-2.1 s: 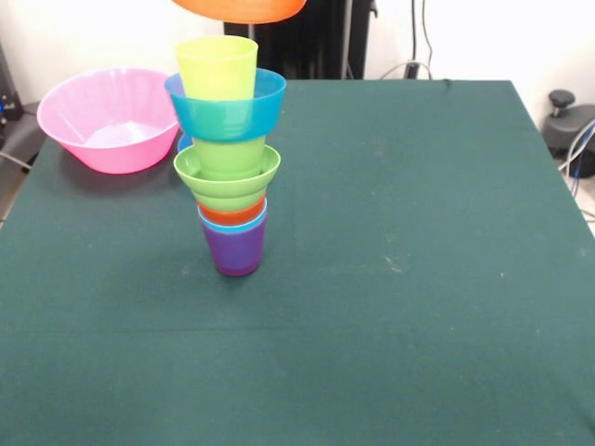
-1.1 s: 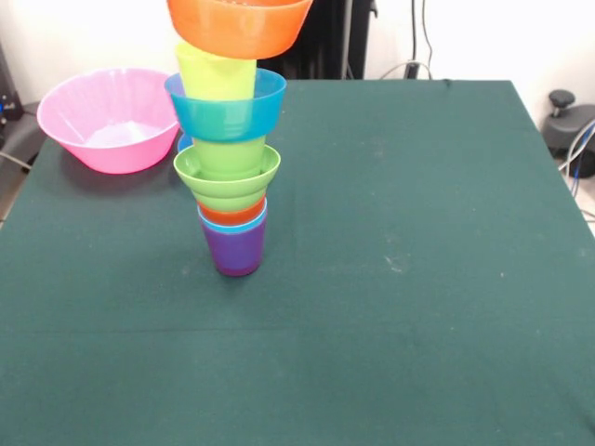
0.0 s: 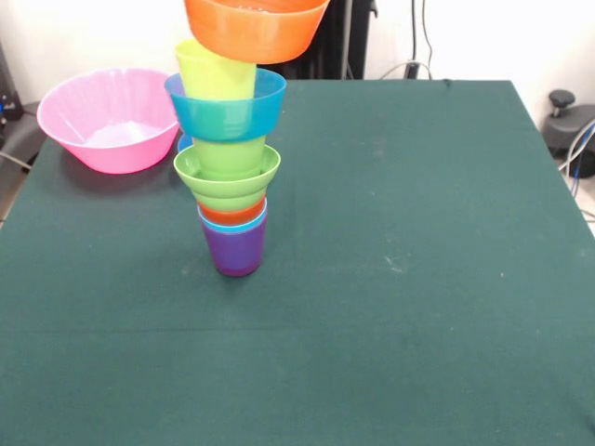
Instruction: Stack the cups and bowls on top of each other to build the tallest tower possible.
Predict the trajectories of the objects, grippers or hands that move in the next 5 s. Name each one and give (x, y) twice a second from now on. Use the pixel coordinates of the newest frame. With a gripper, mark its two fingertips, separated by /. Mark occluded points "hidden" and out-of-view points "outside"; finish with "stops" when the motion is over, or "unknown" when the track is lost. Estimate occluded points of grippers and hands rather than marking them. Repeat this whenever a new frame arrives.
orange bowl: (257, 17) (244, 20) (233, 28) (232, 31) (238, 33) (240, 35) (234, 38) (235, 27) (233, 4) stops
gripper: outside outside (175, 4)/(175, 4) (176, 9)/(176, 9) (184, 10)/(184, 10) (183, 11)/(183, 11) (187, 23)/(187, 23) (174, 6)/(174, 6) outside outside outside

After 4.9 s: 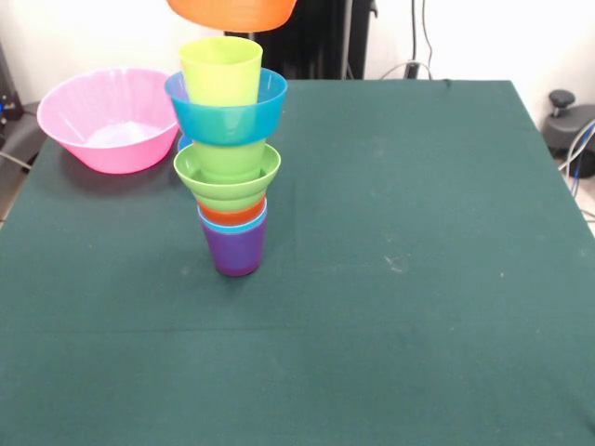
orange bowl: (232, 0) (233, 0) (236, 2) (244, 14) (246, 25) (232, 27) (210, 26) (200, 27) (199, 28) (214, 29) (259, 33)
yellow cup: (222, 83) (222, 83) (222, 83) (222, 83) (222, 83) (215, 84) (212, 85) (212, 85) (213, 87) (219, 90) (242, 91)
blue bowl: (227, 106) (227, 106) (227, 106) (227, 106) (227, 106) (222, 106) (220, 106) (220, 106) (220, 107) (224, 107) (240, 108)
gripper: outside outside outside outside (187, 6)/(187, 6) (185, 14)/(185, 14) (161, 11)/(161, 11) (158, 16)/(158, 16) (158, 18)/(158, 18) (170, 19)/(170, 19) (206, 20)/(206, 20)

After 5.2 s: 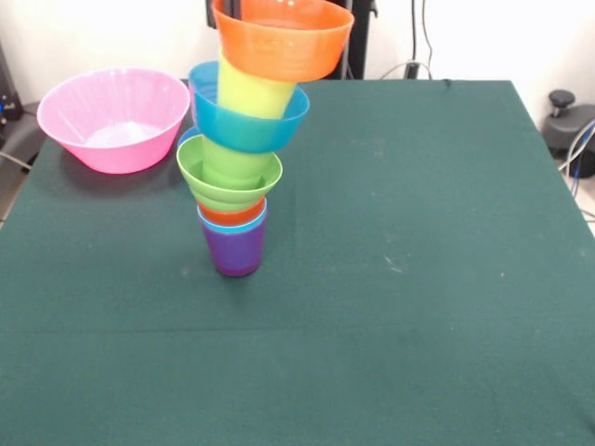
orange bowl: (283, 35) (293, 37) (266, 32) (224, 29) (230, 30) (235, 31) (248, 29) (250, 28) (253, 34) (264, 50) (270, 57)
yellow cup: (254, 91) (260, 92) (243, 91) (215, 92) (217, 92) (221, 92) (241, 96) (247, 97) (283, 104) (459, 163) hidden
blue bowl: (248, 108) (253, 108) (240, 108) (218, 108) (220, 108) (223, 108) (241, 110) (245, 111) (266, 116) (344, 181) (337, 251)
green cup: (237, 161) (239, 161) (232, 161) (217, 161) (219, 161) (220, 161) (233, 163) (234, 163) (241, 161) (249, 157) (249, 155)
green bowl: (229, 174) (229, 174) (227, 174) (213, 174) (215, 174) (217, 174) (227, 175) stops
gripper: (225, 22)/(225, 22) (235, 23)/(235, 23) (214, 22)/(214, 22) (183, 21)/(183, 21) (186, 21)/(186, 21) (190, 21)/(190, 21) (190, 13)/(190, 13) (191, 13)/(191, 13) (199, 21)/(199, 21) (211, 44)/(211, 44) (216, 48)/(216, 48)

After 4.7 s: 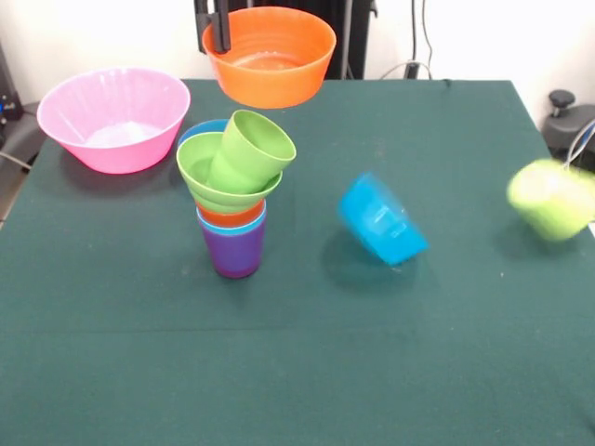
orange bowl: (270, 57) (271, 57) (271, 57) (271, 57) (271, 62) (319, 116) (363, 141) (374, 142) (372, 145) stops
blue bowl: (381, 220) (323, 260) stops
green cup: (250, 156) (247, 155) (236, 159) (236, 159) (236, 159) (236, 159) (236, 159) (236, 159) (236, 159) (274, 164) (248, 165)
green bowl: (229, 173) (229, 173) (228, 174) (228, 174) (228, 174) (228, 174) (228, 174) (228, 174) (228, 174) (255, 173) (220, 174)
orange cup: (232, 221) (232, 221) (232, 221) (232, 221) (232, 221) (232, 221) (232, 221) (232, 221) (232, 221) (246, 225) (230, 227)
gripper: (216, 48)/(216, 48) (216, 48)/(216, 48) (216, 48)/(216, 48) (216, 48)/(216, 48) (216, 48)/(216, 48) (234, 47)/(199, 49) (229, 46)/(195, 48) (231, 46)/(196, 48) (278, 82)/(242, 83) (327, 175)/(293, 178) (310, 180)/(276, 185)

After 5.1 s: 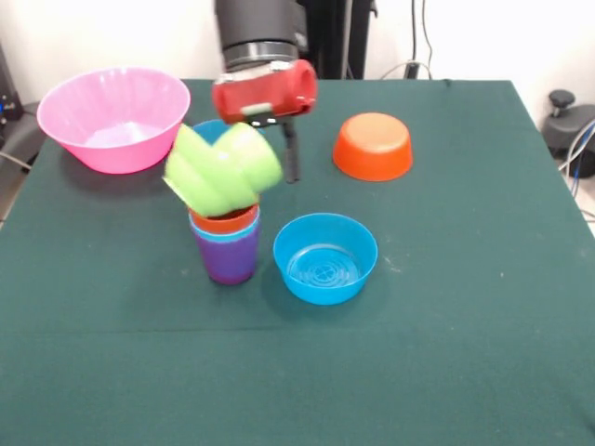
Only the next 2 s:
green cup: (239, 164) (177, 166) (248, 216) (269, 230) (269, 230)
green bowl: (209, 175) (146, 173) (149, 172) (108, 178) (122, 178)
orange cup: (225, 227) (180, 217) (138, 234) (95, 243) (89, 245)
blue cup: (226, 235) (188, 228) (140, 244) (96, 254) (89, 256)
purple cup: (227, 244) (195, 236) (142, 253) (98, 262) (89, 265)
gripper: (294, 179)/(261, 183) (214, 163)/(186, 163) (319, 97)/(283, 93) (484, 88)/(441, 86) (440, 109)/(400, 103)

